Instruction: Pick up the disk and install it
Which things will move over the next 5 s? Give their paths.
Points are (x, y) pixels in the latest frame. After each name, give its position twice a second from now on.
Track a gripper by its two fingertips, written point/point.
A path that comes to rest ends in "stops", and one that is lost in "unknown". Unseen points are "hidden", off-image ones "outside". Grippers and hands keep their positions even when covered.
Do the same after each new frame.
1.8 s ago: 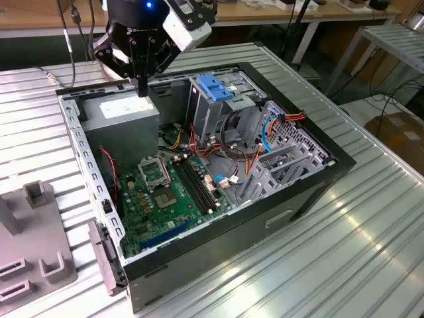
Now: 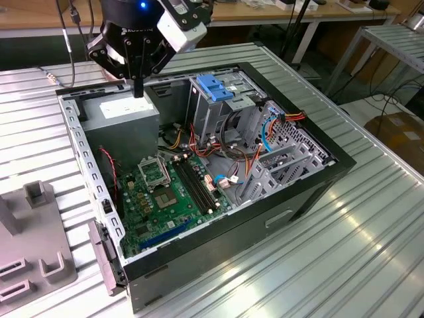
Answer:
gripper: (139, 95)/(139, 95) (138, 95)/(138, 95) (137, 96)/(136, 96) (135, 96)/(135, 96) (134, 96)/(134, 96) (132, 97)/(132, 97) (128, 97)/(128, 97) (123, 98)/(123, 98) (117, 99)/(116, 99) (113, 100)/(113, 100) (109, 101)/(109, 101)

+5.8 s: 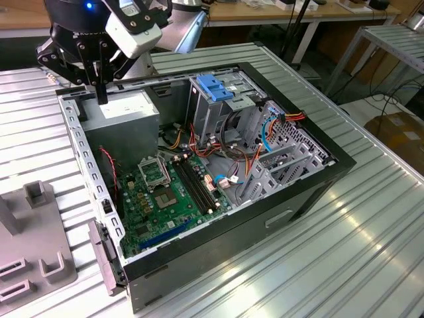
gripper: (104, 102)/(104, 102) (101, 103)/(100, 103) (97, 103)/(97, 103) (94, 104)/(94, 104) (90, 105)/(90, 105) (87, 106)/(87, 106) (83, 107)/(83, 107) (80, 107)/(80, 107) (76, 108)/(76, 108) (73, 109)/(73, 109) (70, 109)/(70, 109)

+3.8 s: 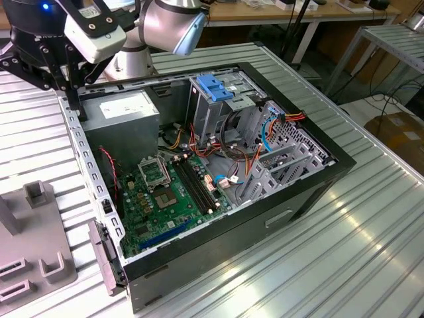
gripper: (78, 108)/(78, 108) (74, 108)/(74, 108) (71, 109)/(71, 109) (67, 110)/(67, 110) (63, 111)/(63, 111) (59, 112)/(59, 112) (56, 112)/(55, 112) (52, 113)/(52, 113) (48, 114)/(48, 114) (45, 115)/(45, 115) (40, 116)/(40, 116)

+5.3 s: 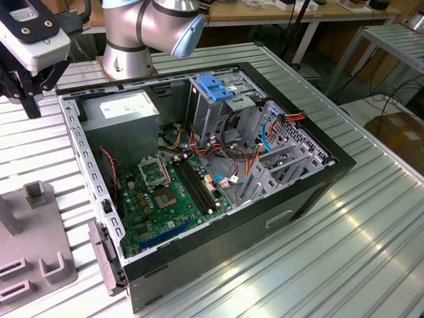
gripper: (38, 116)/(37, 116) (34, 117)/(34, 117) (29, 118)/(29, 118) (25, 119)/(25, 119) (21, 120)/(20, 120) (14, 122)/(14, 122) (10, 123)/(10, 123) (4, 124)/(4, 124) outside outside outside

